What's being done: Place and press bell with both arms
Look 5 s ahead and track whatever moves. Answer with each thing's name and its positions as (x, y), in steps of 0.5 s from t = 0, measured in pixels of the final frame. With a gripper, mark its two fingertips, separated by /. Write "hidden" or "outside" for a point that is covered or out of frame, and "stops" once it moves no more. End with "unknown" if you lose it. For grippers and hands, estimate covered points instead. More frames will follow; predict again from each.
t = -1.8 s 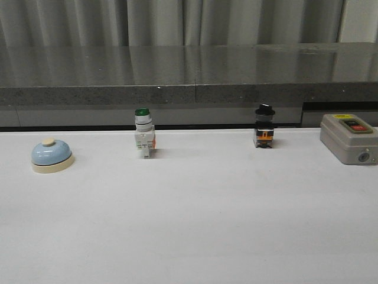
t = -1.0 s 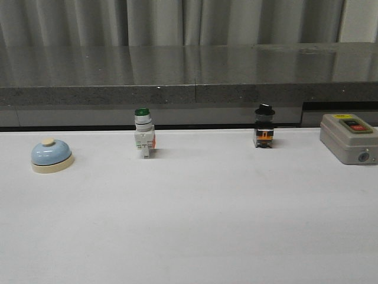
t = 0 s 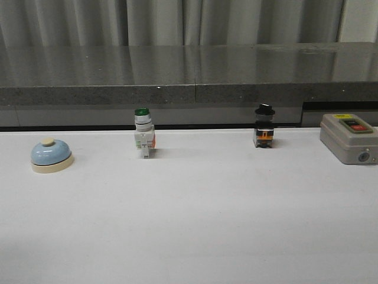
blue bell with cream base: (52, 156) (52, 156) (52, 156) (52, 157) (51, 157) (50, 158) (53, 133) (82, 107) (177, 157) (201, 190) (201, 197)
robot's left gripper: outside outside outside (25, 118)/(64, 119) (38, 155)/(75, 157) (44, 160)/(69, 162) (23, 133)/(50, 134) (65, 104)/(92, 107) (175, 156)/(203, 167) (194, 195)/(221, 209) (188, 192)/(228, 215)

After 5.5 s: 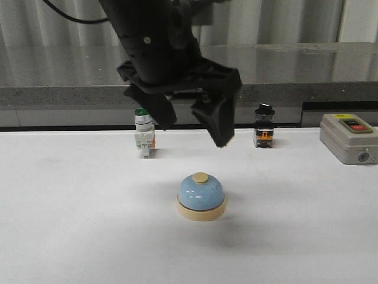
robot's left gripper: (177, 133)/(221, 145) (37, 111)/(82, 114) outside outside outside outside outside outside outside stops

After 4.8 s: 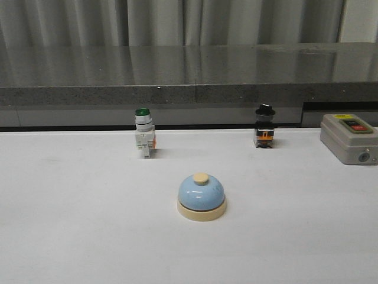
robot's right gripper: outside outside outside outside outside (261, 135)/(261, 135) (199, 157)/(199, 157) (198, 176)/(198, 176) (212, 115)/(212, 115) (358, 13)/(358, 13) outside

